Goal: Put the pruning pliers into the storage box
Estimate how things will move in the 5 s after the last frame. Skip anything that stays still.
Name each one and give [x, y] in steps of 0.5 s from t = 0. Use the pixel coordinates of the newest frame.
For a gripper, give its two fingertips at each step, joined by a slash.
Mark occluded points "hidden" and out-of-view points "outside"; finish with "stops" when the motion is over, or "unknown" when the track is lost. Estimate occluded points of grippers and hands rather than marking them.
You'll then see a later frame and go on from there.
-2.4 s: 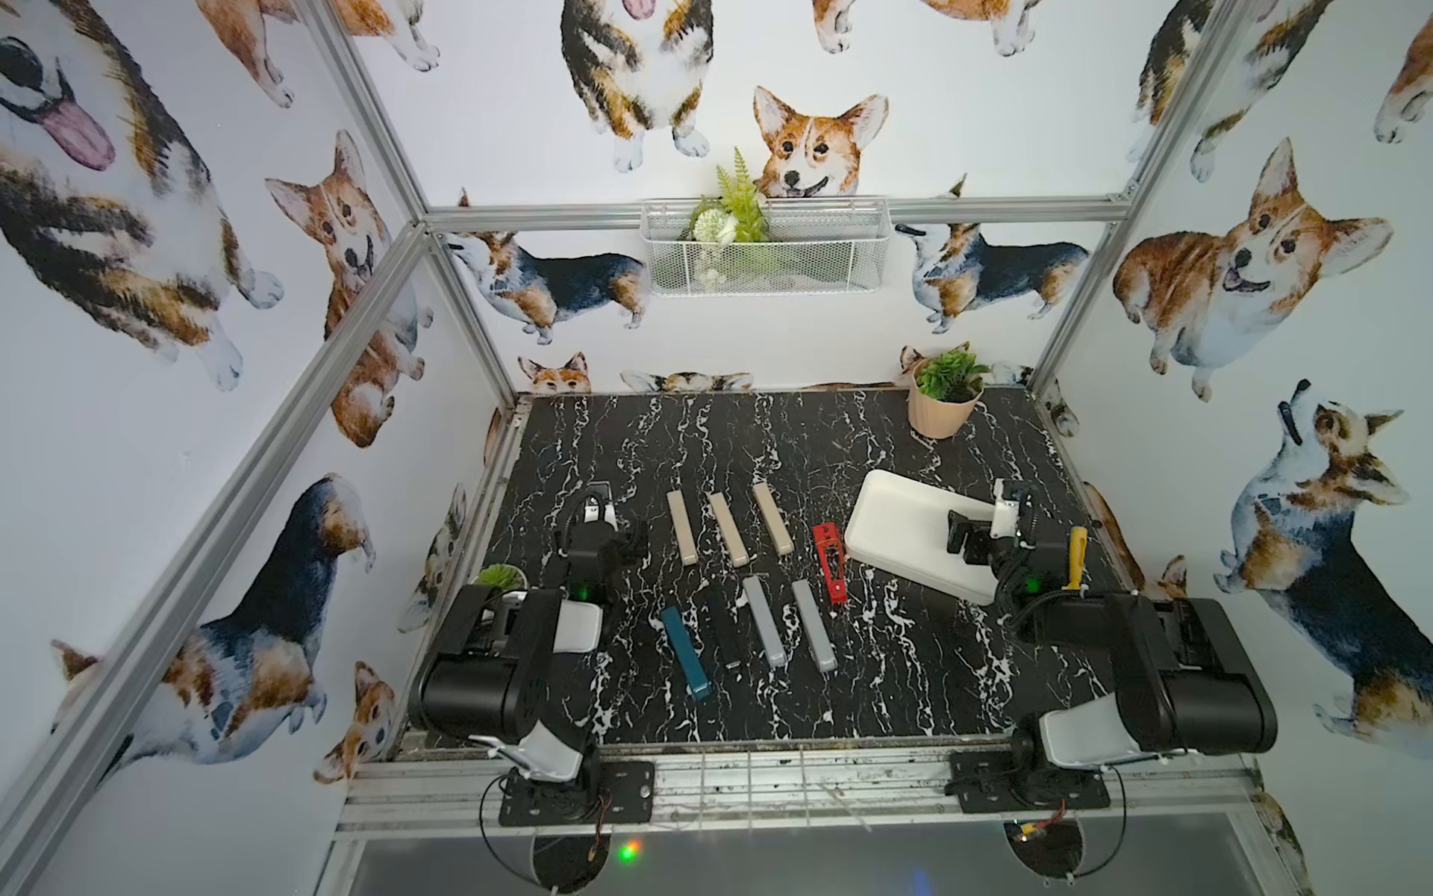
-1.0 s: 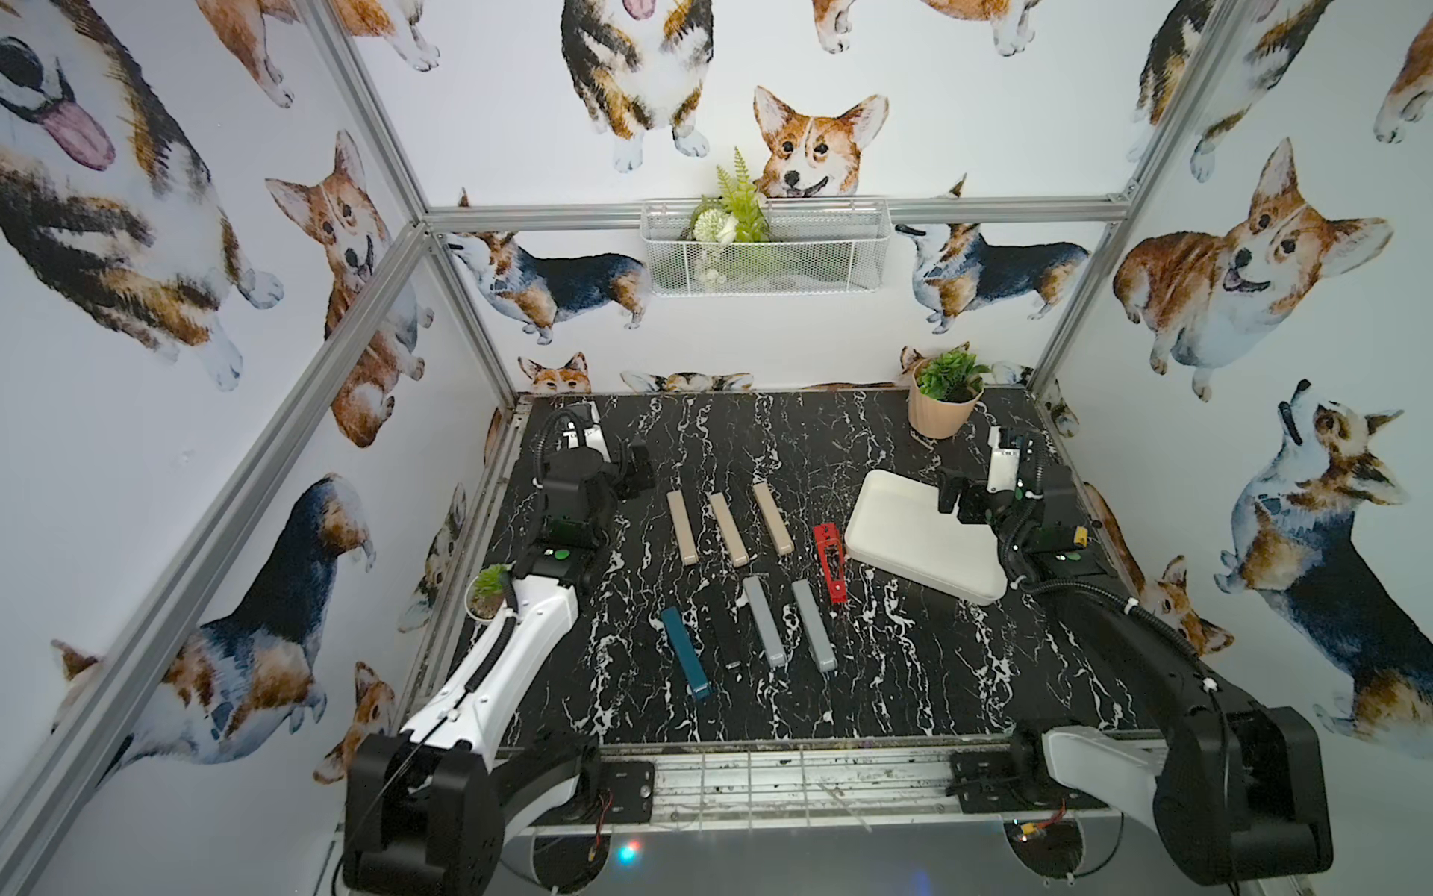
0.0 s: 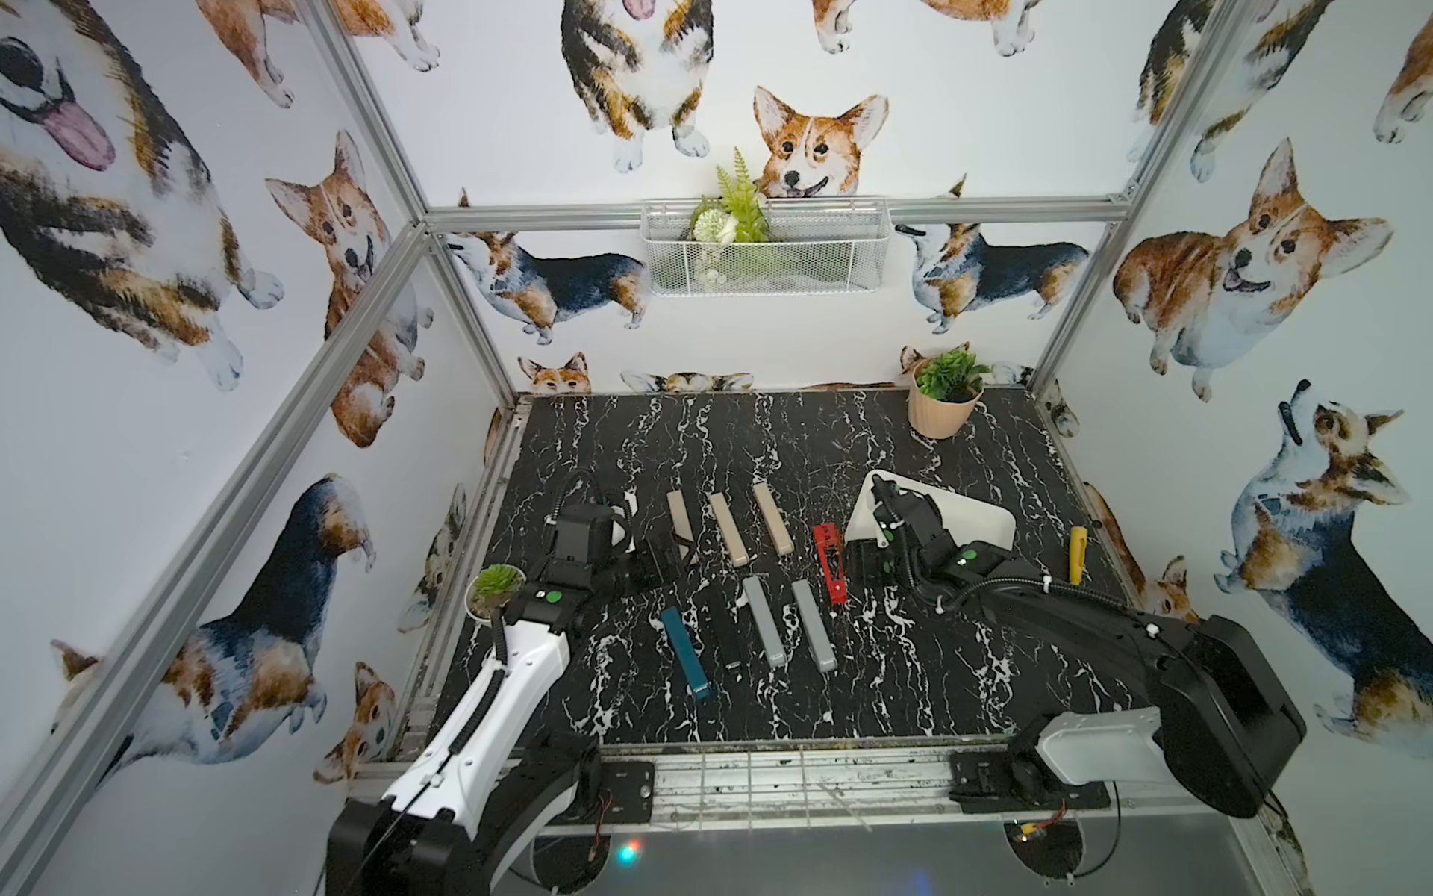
left gripper: [625, 547]/[678, 562] [627, 547]/[680, 562] [629, 547]/[681, 564] [631, 549]/[683, 567] [640, 553]/[692, 573] [653, 557]/[700, 581] [661, 576]/[697, 606] [674, 593]/[700, 626] [676, 596]/[701, 629] [676, 594]/[701, 627] [678, 580]/[708, 614]
right gripper: [849, 551]/[891, 562] [849, 562]/[887, 570] [844, 571]/[878, 578] [840, 573]/[873, 580] [817, 580]/[851, 589] [833, 622]/[868, 628] [820, 641]/[856, 640] [808, 647]/[844, 641] [806, 644]/[835, 637] [808, 643]/[828, 636] [806, 623]/[826, 616]

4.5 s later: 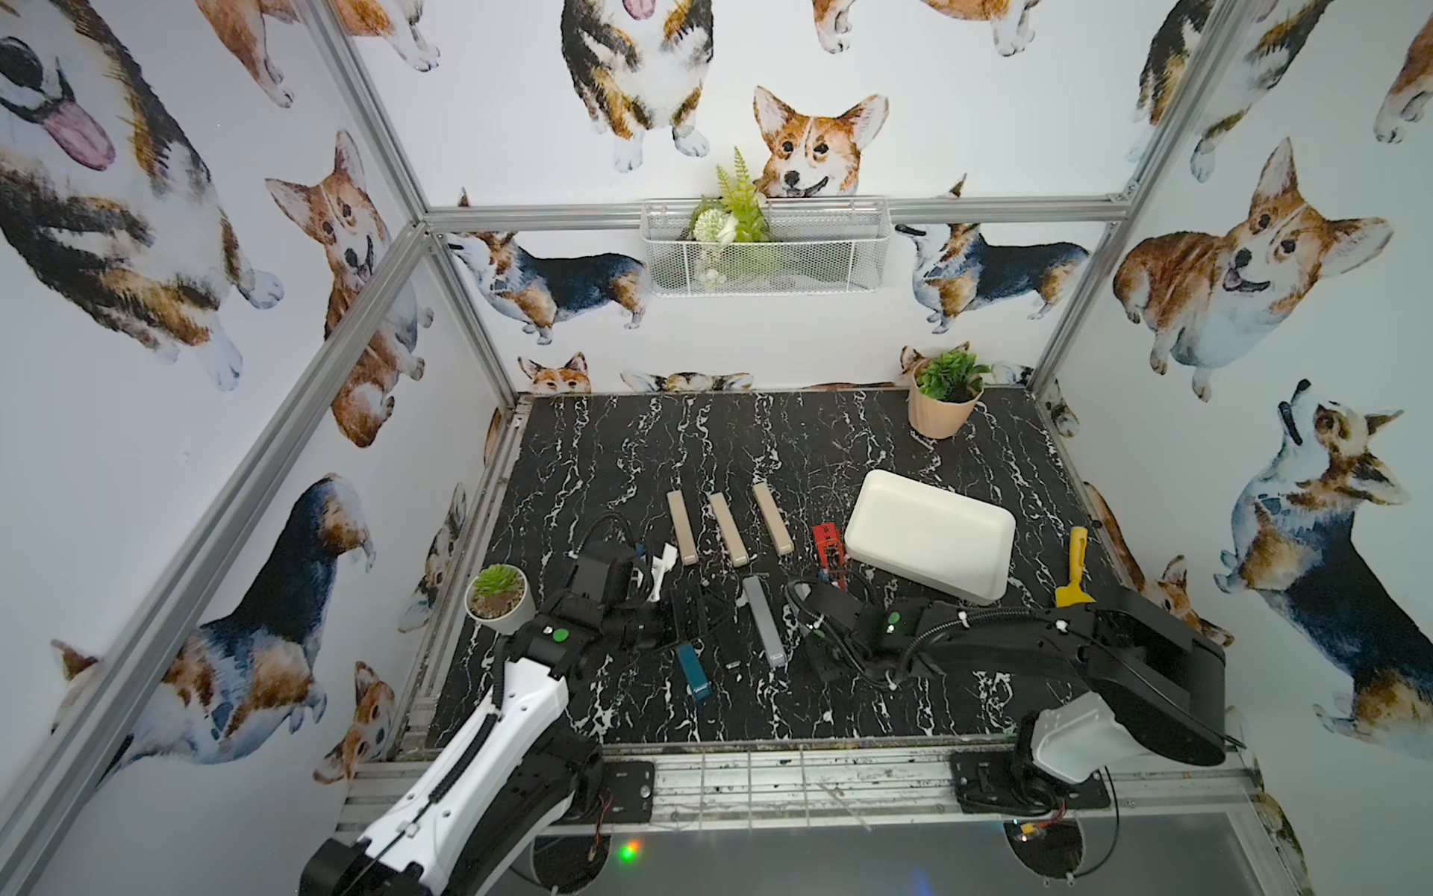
light gray pruning pliers: [813, 625] [806, 598] [829, 541] [881, 504] [895, 498] [884, 500] [879, 503] [873, 506] stops
left gripper: [676, 594]/[701, 627] [678, 580]/[708, 614] [704, 540]/[735, 570] [726, 521]/[751, 546] [734, 509]/[759, 534] [741, 497]/[766, 520] stops
right gripper: [808, 643]/[828, 636] [806, 623]/[826, 616] [825, 566]/[845, 561] [872, 527]/[892, 526] [882, 516]/[902, 518] [873, 513]/[893, 515] [868, 515]/[888, 517] [863, 517]/[882, 519] stops

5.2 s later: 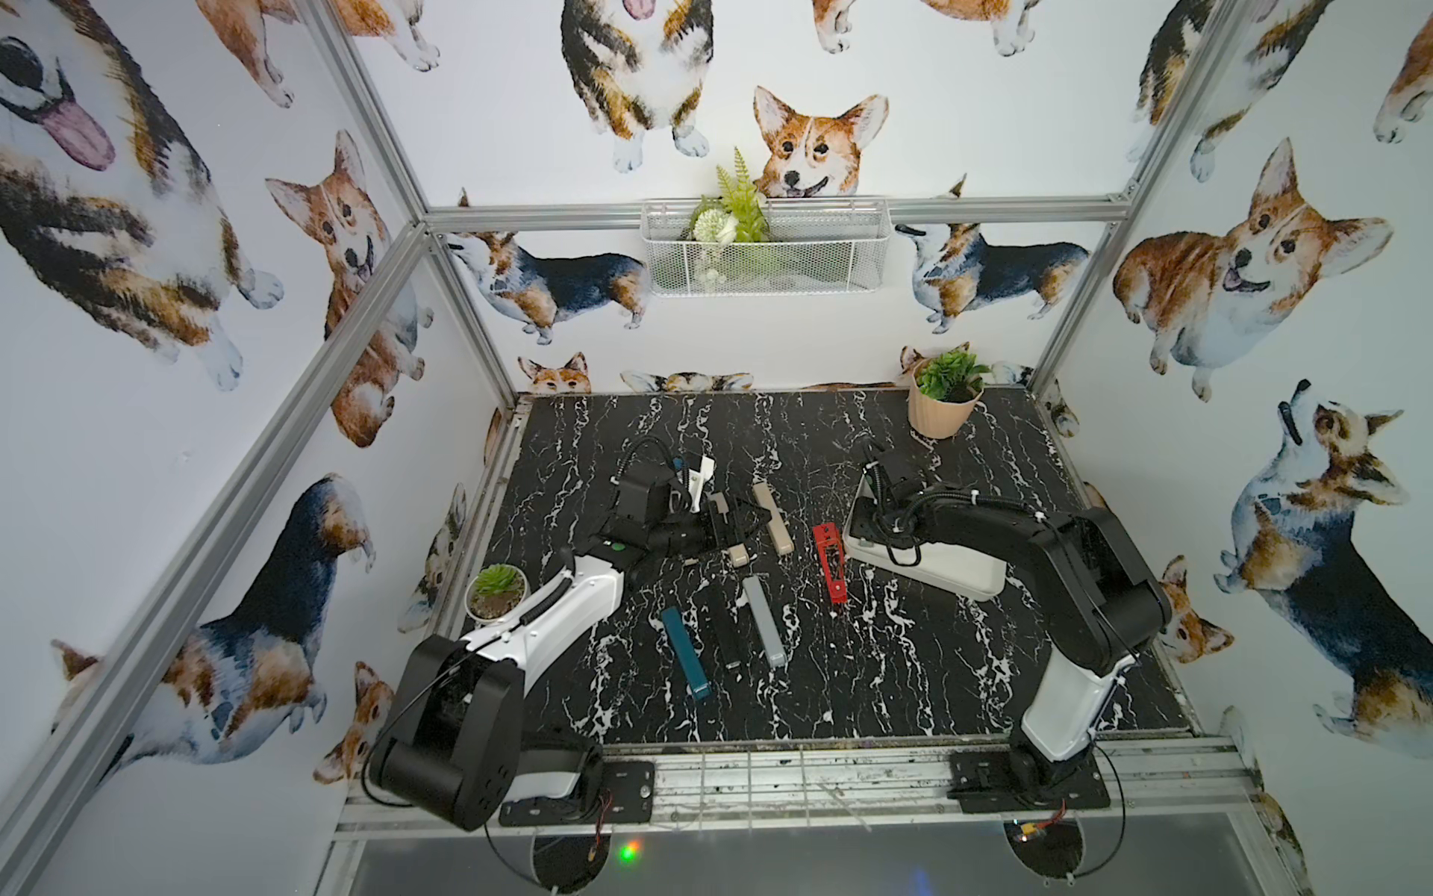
left gripper: [739, 500]/[764, 522] [741, 503]/[765, 525] [741, 504]/[766, 526] [742, 504]/[766, 526] [746, 504]/[770, 526] [748, 504]/[772, 526] [748, 504]/[773, 526] [712, 540]/[739, 564] [680, 576]/[707, 610] [664, 606]/[691, 642] [660, 617]/[685, 655]
right gripper: [853, 520]/[878, 524] [871, 518]/[890, 522] [877, 518]/[892, 522] [870, 520]/[886, 524] [867, 520]/[882, 524] [867, 520]/[882, 524] [880, 508]/[898, 513] [860, 529]/[889, 535] [819, 574]/[856, 579] [794, 617]/[832, 616] [769, 638]/[807, 631]

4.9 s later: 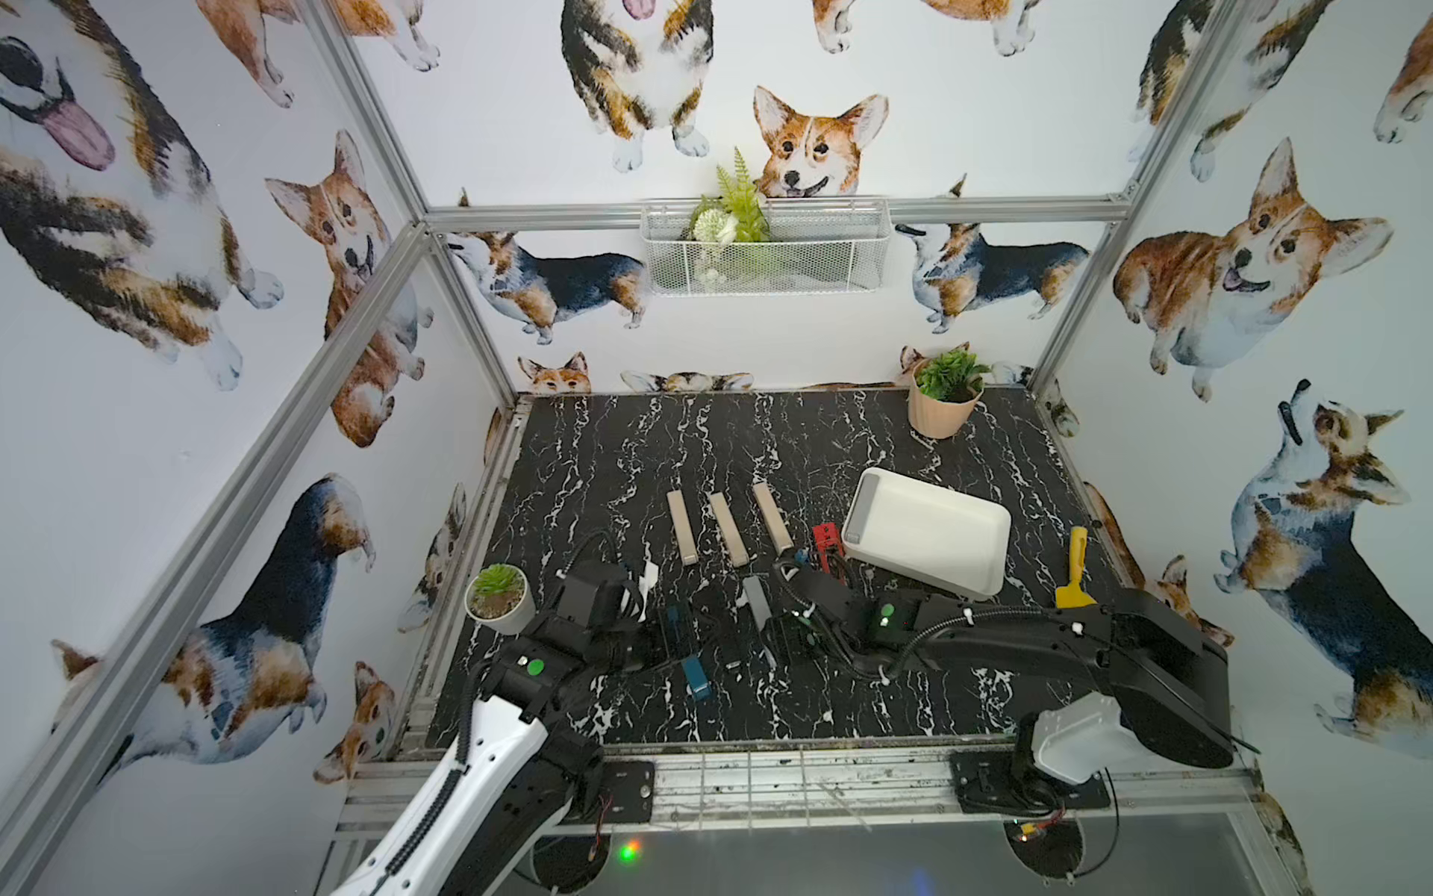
gray pruning pliers: [764, 620] [764, 620] [764, 620] [764, 623] [764, 623] [767, 621] [791, 601] [817, 573] [848, 550] [880, 530] [898, 518]
left gripper: [660, 616]/[685, 654] [658, 620]/[683, 661] [658, 620]/[683, 661] [660, 620]/[685, 661] [660, 620]/[685, 661] [665, 615]/[689, 655] [677, 598]/[701, 635] [696, 575]/[721, 605] [719, 551]/[743, 575] [733, 530]/[758, 550] [739, 512]/[764, 533]
right gripper: [770, 638]/[808, 632] [759, 638]/[795, 629] [757, 638]/[786, 629] [759, 638]/[779, 632] [759, 638]/[779, 632] [763, 638]/[783, 632] [789, 623]/[809, 616] [813, 597]/[834, 592] [844, 573]/[864, 569] [872, 550]/[893, 548] [889, 536]/[909, 536]

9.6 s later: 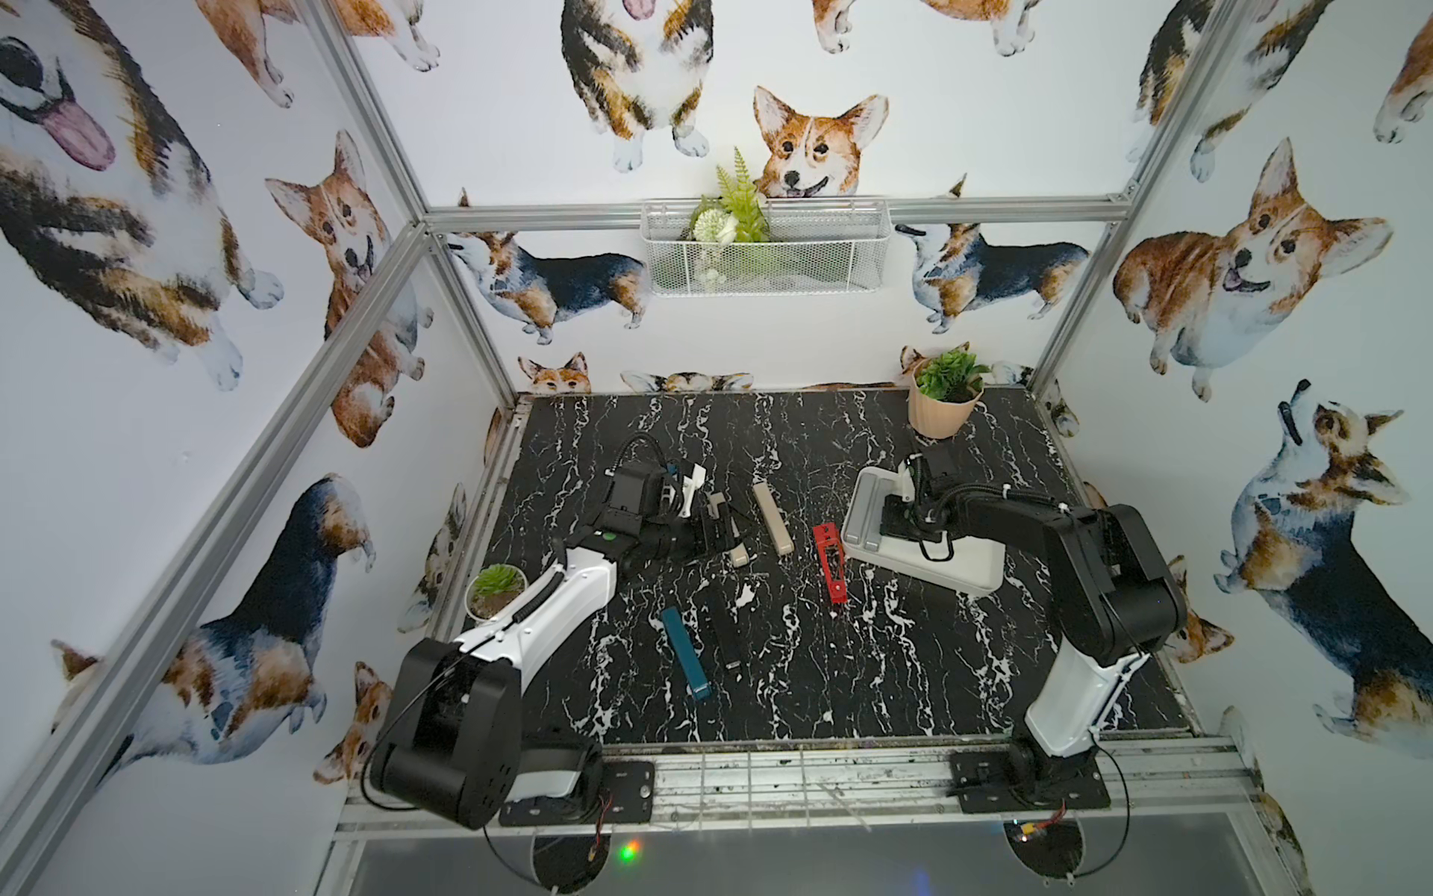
left gripper: [723, 513]/[748, 538] [716, 516]/[743, 542] [709, 519]/[738, 545] [700, 526]/[731, 554] [675, 558]/[706, 589] [663, 578]/[693, 612] [656, 590]/[686, 626] [650, 600]/[679, 637] [640, 610]/[671, 643] stops
right gripper: [882, 517]/[900, 520] [877, 517]/[899, 521] [871, 517]/[899, 523] [863, 521]/[895, 528] [836, 546]/[876, 554] [807, 580]/[847, 583] [774, 607]/[814, 606] [740, 629]/[780, 624] [718, 643]/[755, 635] [712, 647]/[745, 639] [715, 647]/[739, 640]

